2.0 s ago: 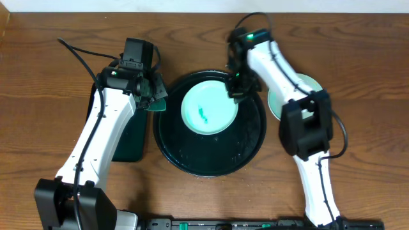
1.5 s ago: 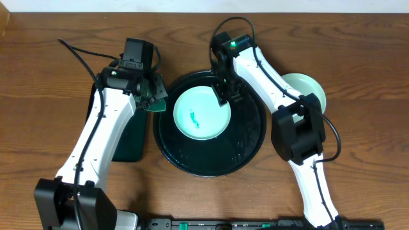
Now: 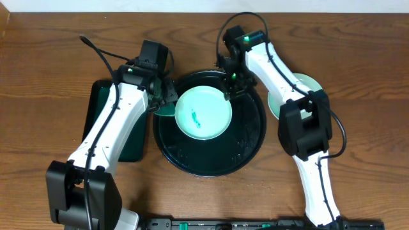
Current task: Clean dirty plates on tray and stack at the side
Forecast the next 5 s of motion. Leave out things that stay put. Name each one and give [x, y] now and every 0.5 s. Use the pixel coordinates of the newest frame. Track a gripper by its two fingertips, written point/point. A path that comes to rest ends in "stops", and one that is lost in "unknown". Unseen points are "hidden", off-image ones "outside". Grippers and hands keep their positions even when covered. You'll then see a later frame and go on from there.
green sponge: [164, 107] [165, 107] [183, 111] [195, 116] [204, 118] [203, 119] [194, 121] [191, 121] [195, 121] [202, 119] [196, 116]
robot's left gripper: [163, 97]/[164, 97] [164, 97]/[165, 96] [181, 105]/[183, 105] [193, 112]/[194, 111] [205, 116]/[206, 116] [195, 108]/[196, 108] [198, 118]/[199, 118] [187, 111]/[188, 110] [205, 124]/[206, 124] [207, 114]/[208, 114] [181, 113]/[182, 112]
robot's right gripper: [227, 98]/[235, 96] [228, 104]/[228, 104] [229, 105]/[229, 105] [229, 105]/[229, 105] [228, 106]/[228, 106] [227, 107]/[227, 107] [226, 107]/[226, 107] stops

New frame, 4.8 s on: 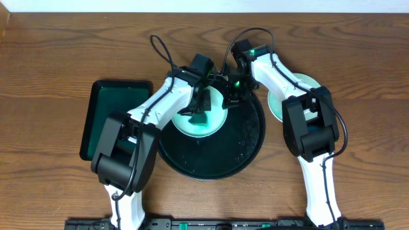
mint green plate: [199, 111] [198, 112] [197, 113] [197, 115] [199, 116] [201, 116] [206, 107] [211, 97] [215, 98] [241, 96] [293, 95]
green sponge: [198, 116] [194, 116] [189, 117] [188, 120] [172, 111] [144, 91] [141, 92] [137, 92] [135, 93] stops
robot's left gripper: [196, 109]/[197, 109] [179, 114]/[180, 113] [172, 111]/[173, 110] [190, 117]/[191, 117] [190, 119]/[191, 119] [140, 83]/[142, 83] [133, 84]/[135, 83] [131, 84]/[132, 83] [131, 84]/[132, 83] [131, 85]/[132, 85] [131, 88]/[132, 87]
robot's right gripper: [224, 108]/[224, 108] [224, 108]/[224, 108] [222, 110]/[222, 110] [222, 110]/[222, 110] [222, 111]/[222, 111] [228, 109]/[228, 109] [239, 88]/[239, 88] [244, 90]/[244, 90] [239, 89]/[239, 89] [259, 91]/[259, 91] [335, 101]/[335, 101]

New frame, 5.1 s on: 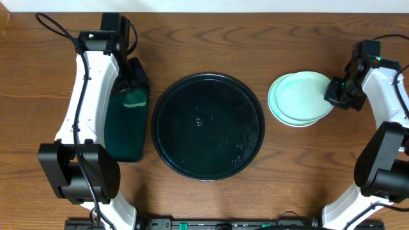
mint green plate: [304, 96] [297, 99] stops
green sponge: [135, 96] [126, 109] [118, 122] stops
robot's left gripper: [131, 88]/[132, 87] [124, 94]/[125, 94] [108, 120]/[129, 117] [85, 91]/[112, 86] stops
robot's right gripper: [333, 101]/[334, 102] [304, 76]/[321, 80] [285, 78]/[303, 78] [290, 69]/[310, 68] [298, 75]/[340, 70] [298, 67]/[340, 60] [298, 97]/[340, 82] [288, 132]/[324, 121] [284, 137]/[320, 125] stops

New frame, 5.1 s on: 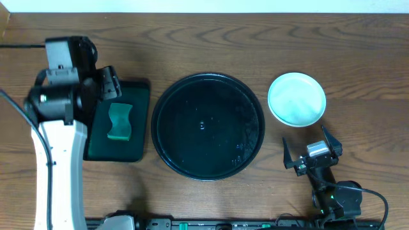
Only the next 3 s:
robot's left gripper: [85, 83]/[113, 77] [101, 118]/[128, 116] [108, 133]/[132, 130] stops

